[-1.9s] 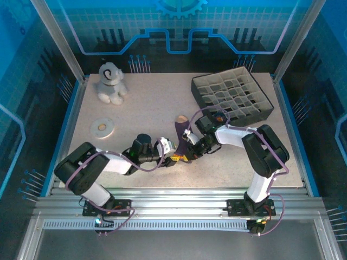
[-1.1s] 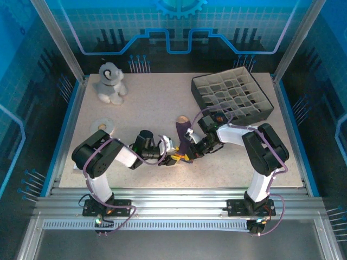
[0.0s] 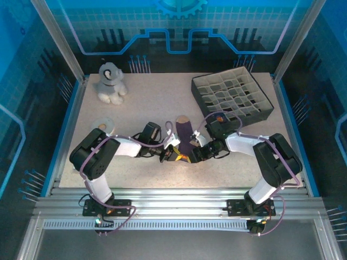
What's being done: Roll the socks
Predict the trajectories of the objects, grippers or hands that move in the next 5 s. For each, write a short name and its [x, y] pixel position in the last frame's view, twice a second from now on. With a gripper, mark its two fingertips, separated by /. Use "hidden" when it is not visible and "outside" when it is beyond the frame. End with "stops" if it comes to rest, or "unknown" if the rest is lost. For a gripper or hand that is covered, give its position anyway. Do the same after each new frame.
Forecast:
purple sock with tan toe: [185, 139] [185, 139] [183, 136] [181, 136] stops
robot's left gripper: [181, 155]/[181, 155] [181, 154]/[181, 154] [181, 153]/[181, 153] [180, 152]/[182, 155] [178, 147]/[180, 156] [180, 149]/[180, 160] [179, 152]/[178, 158] [179, 150]/[178, 156] [180, 148]/[178, 155] [180, 147]/[179, 153] [179, 150]/[179, 151]

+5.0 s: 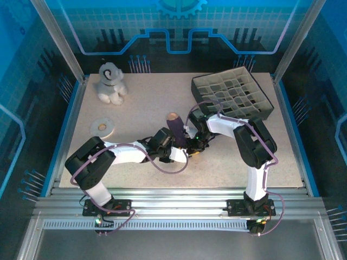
purple sock with tan toe: [179, 135] [179, 137] [180, 138] [180, 139] [179, 140] [178, 139] [177, 141] [177, 143] [176, 145] [176, 149] [175, 151]
robot's left gripper: [179, 150]/[179, 152] [181, 153]/[181, 153] [181, 154]/[181, 154] [179, 156]/[179, 156] [178, 156]/[178, 156] [176, 156]/[176, 156] [176, 155]/[176, 155] [172, 149]/[175, 151] [173, 139]/[175, 140] [174, 139]/[177, 140] [170, 131]/[174, 133]
robot's right gripper: [188, 156]/[191, 155] [192, 157]/[198, 156] [202, 150]/[208, 148] [191, 160]/[195, 150] [186, 159]/[187, 149] [185, 158]/[185, 148] [184, 151]/[184, 151] [186, 155]/[186, 154] [187, 162]/[187, 162] [183, 169]/[183, 169] [182, 170]/[183, 170]

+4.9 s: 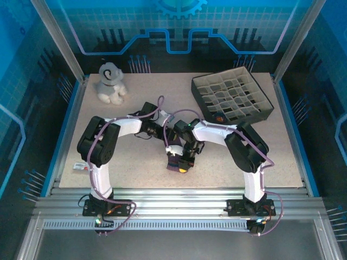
robot's left gripper: [172, 135]/[175, 136] [156, 125]/[159, 126] [159, 129]/[163, 135] [172, 158]/[173, 168] [176, 158]/[176, 169] [181, 154]/[182, 166] [181, 158]/[182, 167] [182, 164]/[182, 164] [180, 163]/[180, 163] [181, 161]/[181, 161] [180, 160]/[180, 160]
robot's right gripper: [182, 170]/[182, 170] [183, 169]/[183, 169] [184, 168]/[184, 168] [186, 168]/[187, 168] [187, 168]/[187, 168] [189, 168]/[189, 168] [190, 168]/[190, 168] [191, 169]/[193, 167] [193, 154]/[198, 151] [194, 156]/[199, 148] [192, 157]/[195, 146]

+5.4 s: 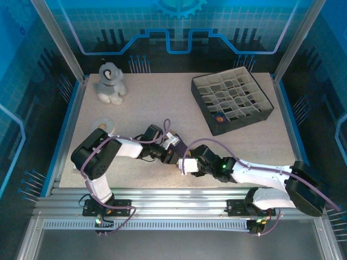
purple sock with tan toe: [179, 150] [179, 150] [178, 150] [177, 151] [177, 153] [178, 156] stops
robot's left gripper: [181, 160]/[181, 160] [181, 159]/[181, 159] [179, 157]/[180, 158] [173, 150]/[175, 152] [174, 145]/[177, 146] [178, 142]/[180, 143] [177, 142]/[180, 143] [167, 132]/[170, 133] [151, 125]/[156, 129] [166, 158]/[168, 168] [171, 164]/[172, 174]
robot's right gripper: [191, 164]/[191, 153] [190, 166]/[189, 155] [188, 158]/[188, 157] [189, 162]/[188, 161] [187, 167]/[187, 166] [181, 174]/[181, 173] stops

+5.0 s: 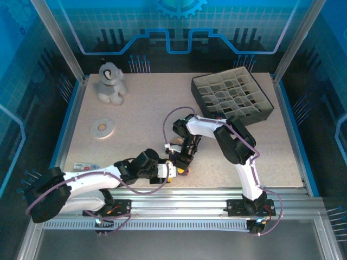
robot's left gripper: [171, 164]/[172, 174] [178, 159]/[179, 169] [180, 159]/[181, 170] [181, 165]/[182, 173] [183, 169]/[183, 170] stops
robot's right gripper: [181, 172]/[182, 171] [182, 172]/[183, 171] [187, 173]/[187, 173] [188, 173]/[188, 173] [190, 174]/[192, 171] [194, 156]/[197, 152] [194, 161]/[197, 151] [193, 164]/[194, 153] [190, 169]/[191, 158] [189, 171]/[189, 159] [188, 175]/[188, 164]

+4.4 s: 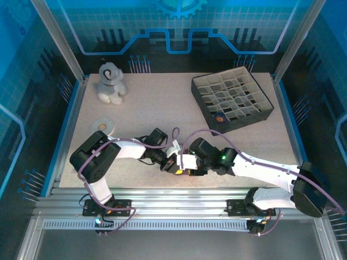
purple sock with tan toe: [183, 159] [180, 160] [178, 160] [176, 160] [174, 160] [174, 159] [175, 159] stops
robot's left gripper: [181, 169]/[181, 170] [181, 169]/[181, 170] [180, 169]/[180, 170] [178, 167]/[178, 168] [168, 156]/[175, 167] [151, 144]/[164, 156] [150, 143]/[160, 147] [168, 148]/[172, 148] [176, 145]/[178, 145] [179, 143]/[183, 143] [171, 132]/[178, 132]
robot's right gripper: [189, 169]/[190, 157] [188, 174]/[188, 163] [186, 175]/[186, 165] [185, 168]/[185, 167] [183, 170]/[183, 168] [176, 167]/[177, 165] [185, 165]/[185, 163] [184, 165]/[185, 163] [184, 168]/[184, 166] [182, 170]/[182, 168] [180, 167]/[180, 166]

